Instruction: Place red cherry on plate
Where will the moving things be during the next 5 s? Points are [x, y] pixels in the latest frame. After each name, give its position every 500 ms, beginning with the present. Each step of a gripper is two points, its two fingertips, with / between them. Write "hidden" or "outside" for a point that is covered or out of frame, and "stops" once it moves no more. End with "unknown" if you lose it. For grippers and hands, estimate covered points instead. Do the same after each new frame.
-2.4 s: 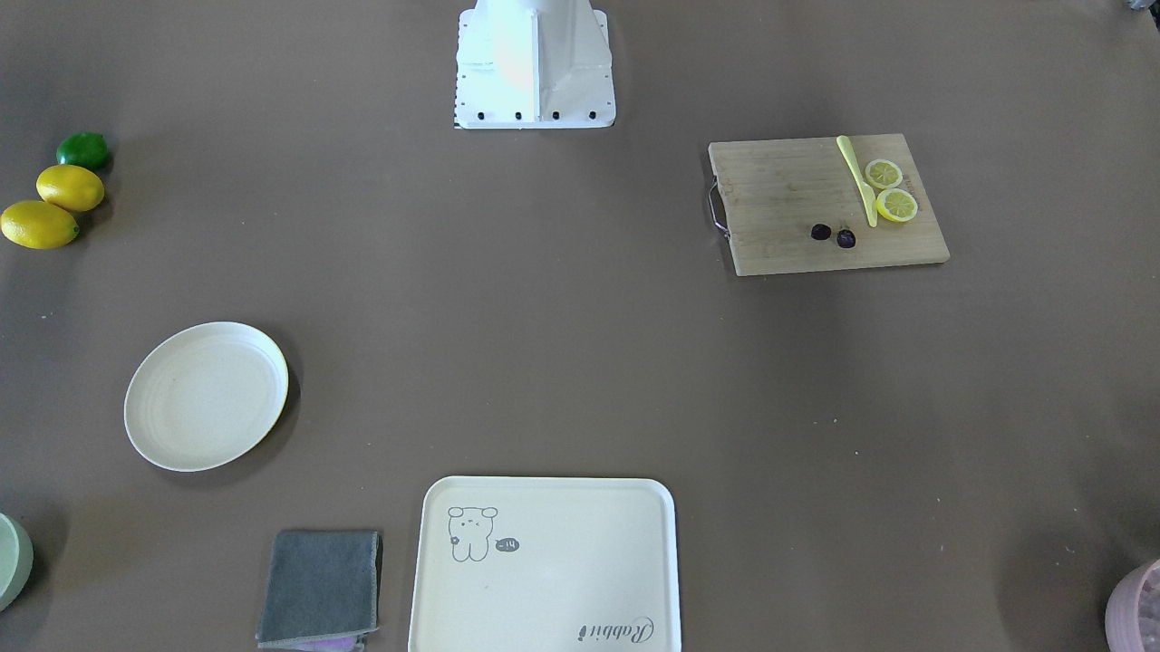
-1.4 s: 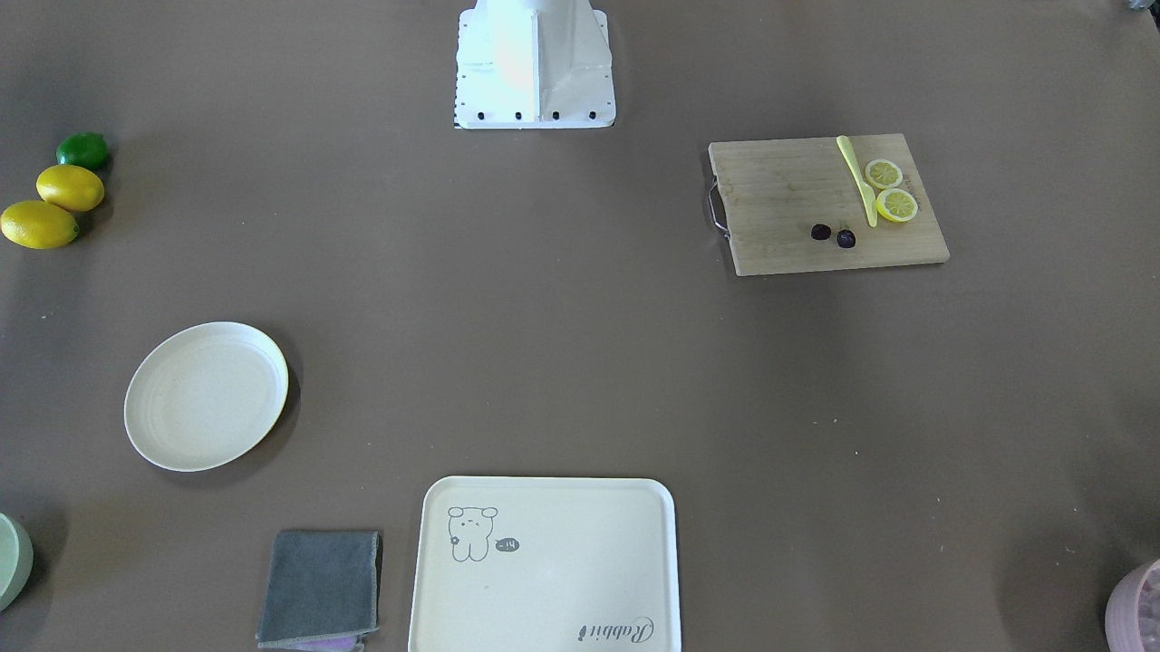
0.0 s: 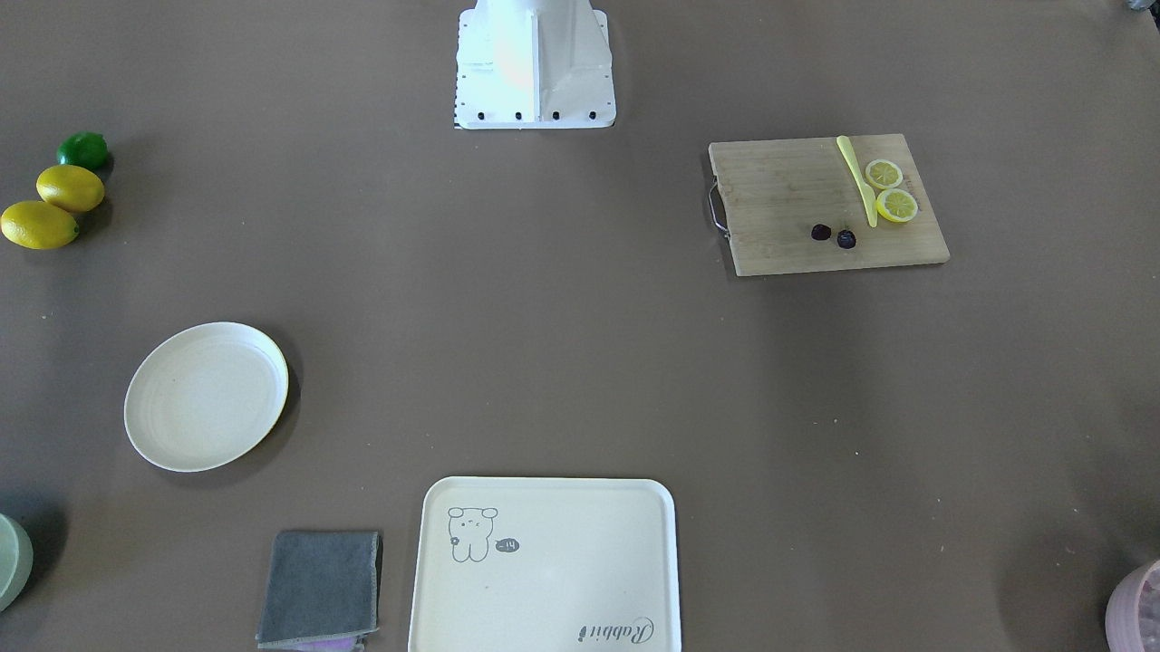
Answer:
round white plate: [207, 397] [207, 397] [207, 397] [218, 387] [285, 365] [405, 336] [526, 306] [561, 302] stops
robot's left gripper: outside outside outside outside outside outside outside outside outside [1107, 208]/[1045, 199] [954, 229]/[898, 225]
robot's right gripper: [50, 315]/outside [174, 364]/[111, 370] [169, 373]/[116, 375] [156, 378]/[140, 378] [181, 369]/[178, 369] [326, 320]/[323, 320] [471, 281]/[468, 281] [510, 284]/[493, 283] [457, 297]/[391, 296] [248, 307]/[166, 312] [41, 289]/outside

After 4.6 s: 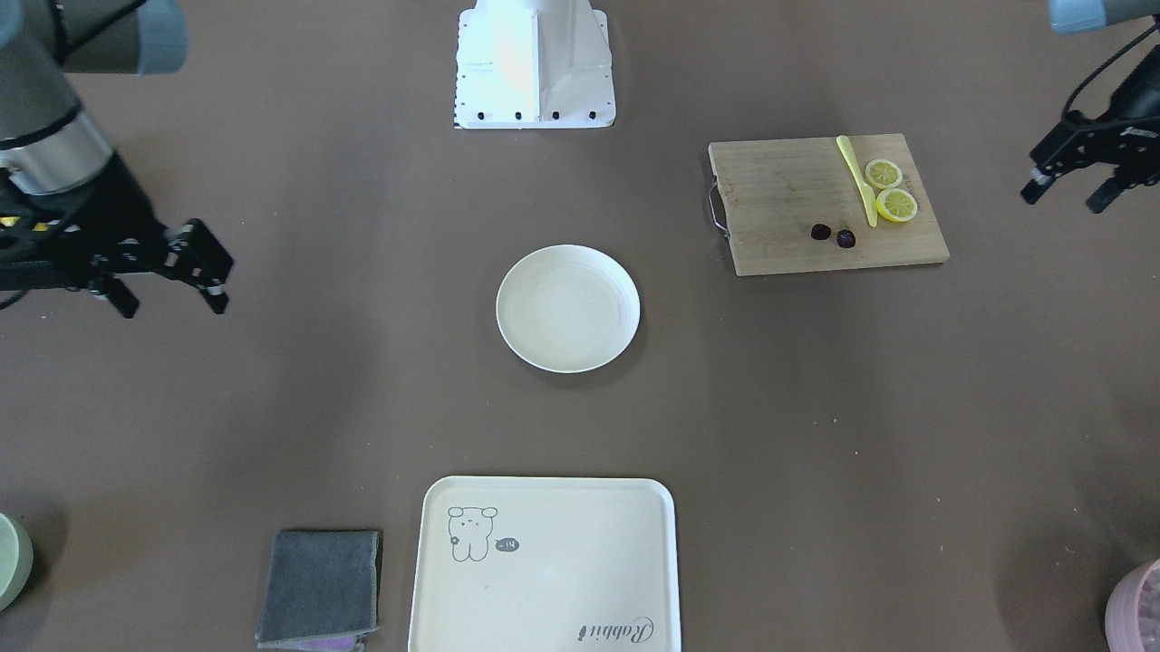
pair of dark red cherries: [834, 235] [834, 235] [834, 236] [834, 239] [834, 242] [791, 254] [725, 270] [659, 287] [606, 315] [556, 342] [556, 342]
robot's left gripper: [1062, 214]/[1002, 206] [934, 231]/[879, 228] [878, 231]/[829, 226] [864, 236]/[828, 233] [860, 239]/[831, 237] [841, 241]/[835, 240] [787, 250]/[781, 249] [654, 285]/[651, 285] [591, 302]/[577, 299] [660, 315]/[603, 305] [881, 315]/[809, 304]
robot's right gripper: [192, 305]/[107, 313] [9, 284]/outside outside outside outside outside outside outside outside outside outside

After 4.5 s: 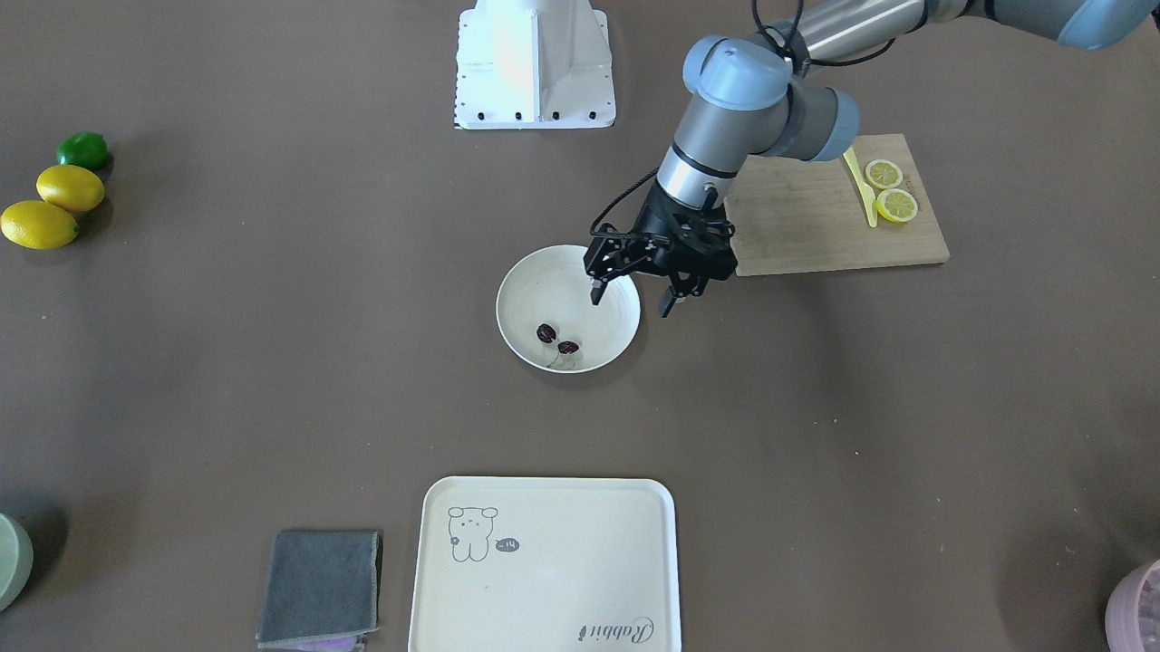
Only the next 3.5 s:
robot's left gripper: [655, 315]/[599, 304] [873, 316]/[801, 305] outside/[1127, 268] outside outside stops

